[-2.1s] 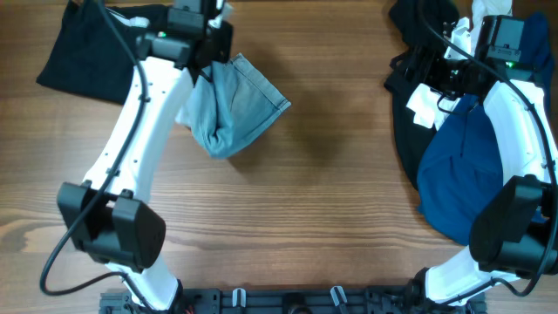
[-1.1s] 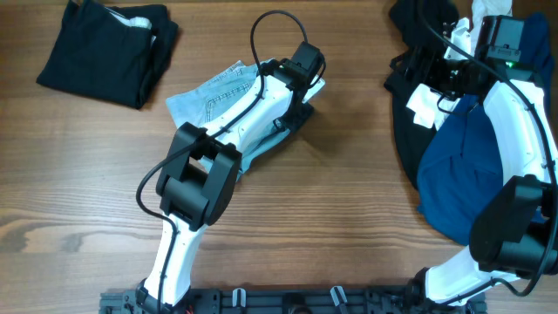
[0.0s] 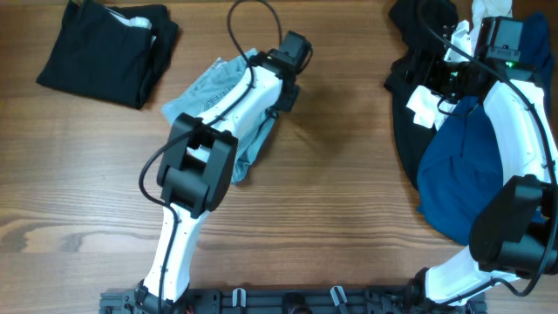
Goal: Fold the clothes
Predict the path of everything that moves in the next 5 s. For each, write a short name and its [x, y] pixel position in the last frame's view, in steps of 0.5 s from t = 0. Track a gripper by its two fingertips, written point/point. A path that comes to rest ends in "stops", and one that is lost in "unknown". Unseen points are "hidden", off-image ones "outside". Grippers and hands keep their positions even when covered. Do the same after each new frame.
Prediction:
light blue denim shorts: [226, 113] [183, 104] [135, 81] [87, 58] [52, 49] [71, 64] [85, 72] [93, 66] [93, 60] [95, 59] [99, 58]
robot's left gripper: [268, 95]/[271, 96] [225, 92]/[229, 93] [211, 46]/[216, 47] [111, 7]/[118, 6] outside [60, 13]/[66, 14] outside [66, 13]/[113, 1] [125, 53]/[160, 42] [128, 47]/[163, 37] [96, 14]/[143, 0]
robot's right gripper: [394, 69]/[426, 81] [395, 69]/[427, 81] [395, 69]/[427, 81] [395, 69]/[427, 81] [395, 69]/[427, 81] [395, 69]/[427, 81] [395, 68]/[428, 80] [396, 66]/[429, 78] [397, 66]/[429, 78] [397, 63]/[430, 74] [400, 55]/[440, 52]

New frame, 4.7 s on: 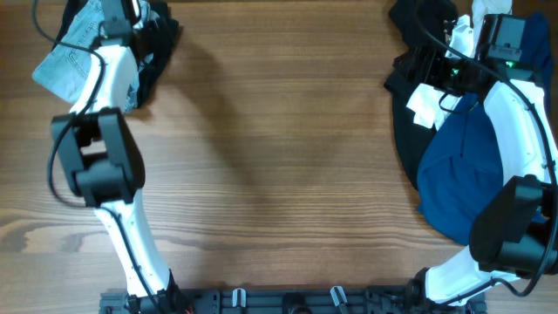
robot's left gripper: [127, 42]/[163, 31] [89, 11]/outside [90, 14]/outside [91, 14]/[140, 0] [91, 14]/[140, 0] [91, 14]/[140, 0] [91, 14]/[140, 0] [91, 14]/[140, 0] [92, 22]/[141, 8] [79, 78]/[133, 64] [125, 167]/[172, 160]
robot's right gripper: [396, 64]/[431, 72] [414, 46]/[466, 31] [428, 82]/[502, 52] [410, 113]/[482, 83] [381, 165]/[435, 147] [372, 178]/[422, 161] [370, 180]/[417, 163] stops

